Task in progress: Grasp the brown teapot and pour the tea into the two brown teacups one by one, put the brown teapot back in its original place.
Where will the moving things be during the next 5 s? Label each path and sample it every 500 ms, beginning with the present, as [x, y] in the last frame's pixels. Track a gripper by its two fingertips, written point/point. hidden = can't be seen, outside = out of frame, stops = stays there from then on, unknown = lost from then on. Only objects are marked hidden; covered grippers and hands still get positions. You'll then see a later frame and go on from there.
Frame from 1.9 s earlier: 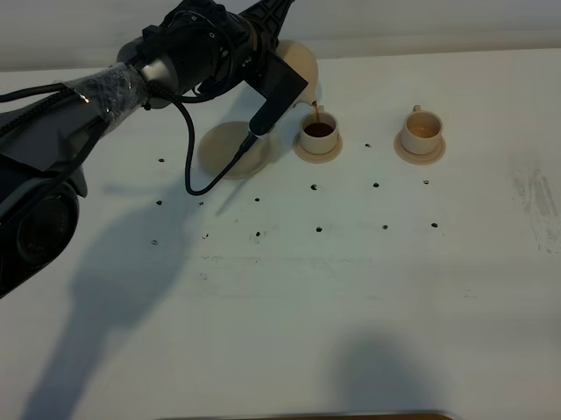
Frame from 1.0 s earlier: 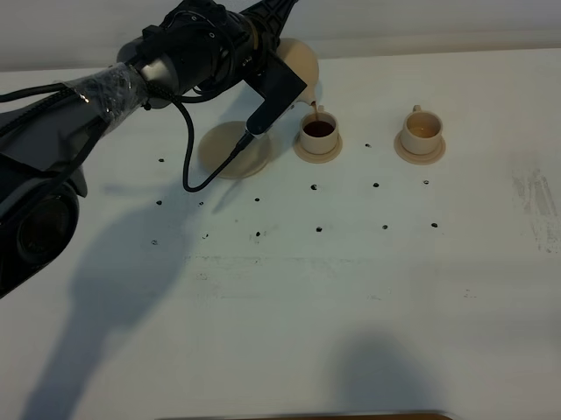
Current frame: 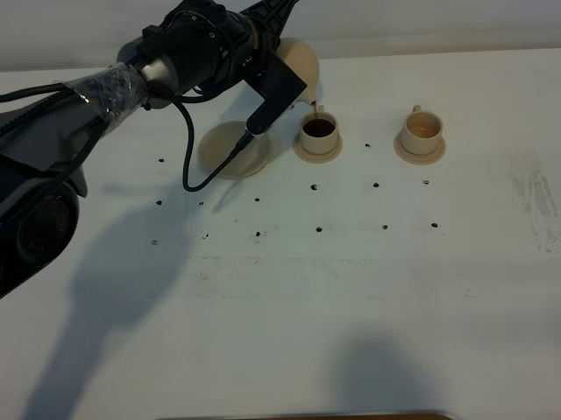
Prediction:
brown teapot: [292, 68] [290, 72] [289, 75] [278, 94] [280, 120] [292, 151] [296, 167] [318, 138] [349, 84] [362, 79] [373, 76]
black robot gripper: [268, 46]/[261, 59] [262, 55]/[257, 68] [256, 64]/[252, 77] [241, 95]/[244, 107] [244, 134]/[254, 143] [256, 169]/[267, 176] [260, 183]/[272, 190] [282, 152]/[293, 160] [312, 91]/[320, 101] [324, 82]/[329, 94] [336, 75]/[338, 88]

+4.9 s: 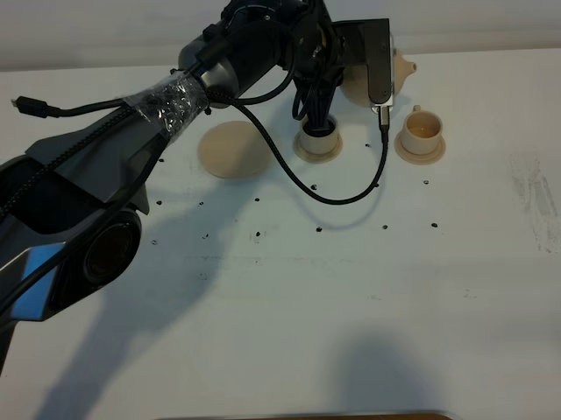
brown teapot: [372, 76] [378, 77] [384, 78] [386, 79] [393, 78] [391, 82] [396, 76] [399, 74] [402, 72] [404, 70] [405, 69]
black robot gripper: [334, 75]/[337, 88] [341, 73]/[342, 86] [349, 70]/[347, 84] [353, 67]/[349, 80] [364, 61]/[358, 74] [366, 61]/[359, 73] [373, 51]/[364, 63] [379, 47]/[369, 58] [384, 43]/[374, 53] [389, 40]/[378, 48] [390, 37]/[379, 46]

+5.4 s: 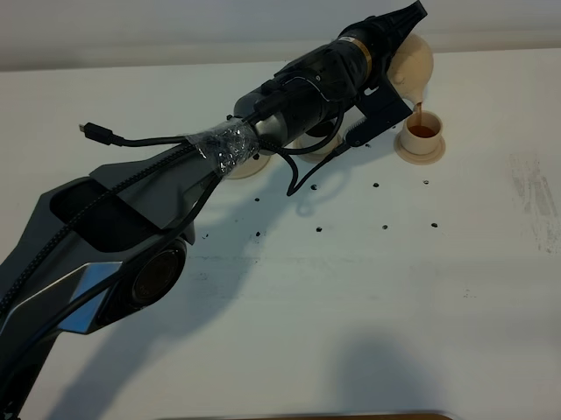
brown teapot: [406, 67] [408, 67] [410, 68] [412, 68] [415, 67] [419, 65] [424, 64] [428, 63] [428, 69] [420, 62] [400, 63]
black robot gripper: [391, 36]/[380, 44] [395, 35]/[383, 43] [398, 35]/[386, 41] [402, 33]/[390, 39] [406, 30]/[393, 36] [409, 28]/[397, 33] [413, 25]/[401, 30] [418, 23]/[404, 26] [418, 29]/[405, 33] [407, 28]/[395, 34] [374, 45]/[369, 56]

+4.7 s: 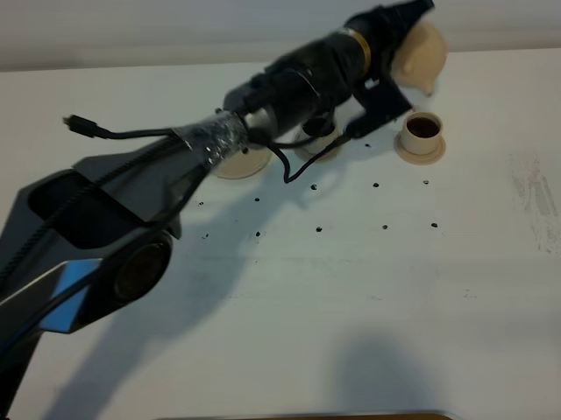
brown teapot: [416, 55] [391, 67] [378, 82] [371, 138] [368, 165] [361, 164] [310, 133] [255, 124] [227, 132] [224, 139] [226, 140]
black robot gripper: [401, 24]/[389, 31] [360, 57]/[358, 69] [340, 90]/[347, 101] [333, 153]/[344, 162] [330, 180]/[342, 187] [324, 179]/[336, 186] [271, 149]/[285, 156] [217, 142]/[231, 150] [193, 154]/[207, 160] [192, 161]/[206, 167] [193, 160]/[208, 167]

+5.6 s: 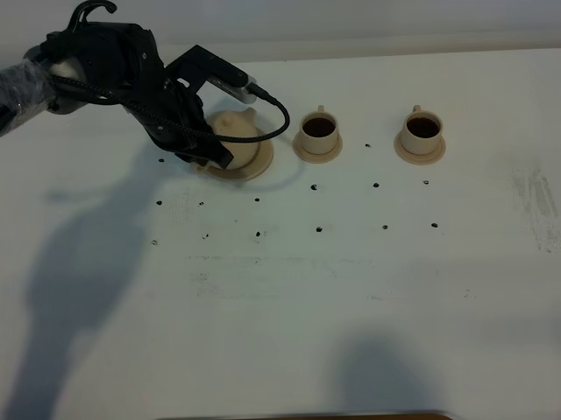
black robot gripper: [194, 159]/[209, 166] [171, 135]/[192, 141] [148, 110]/[175, 116] [6, 127]/[19, 132] outside outside outside outside outside outside outside

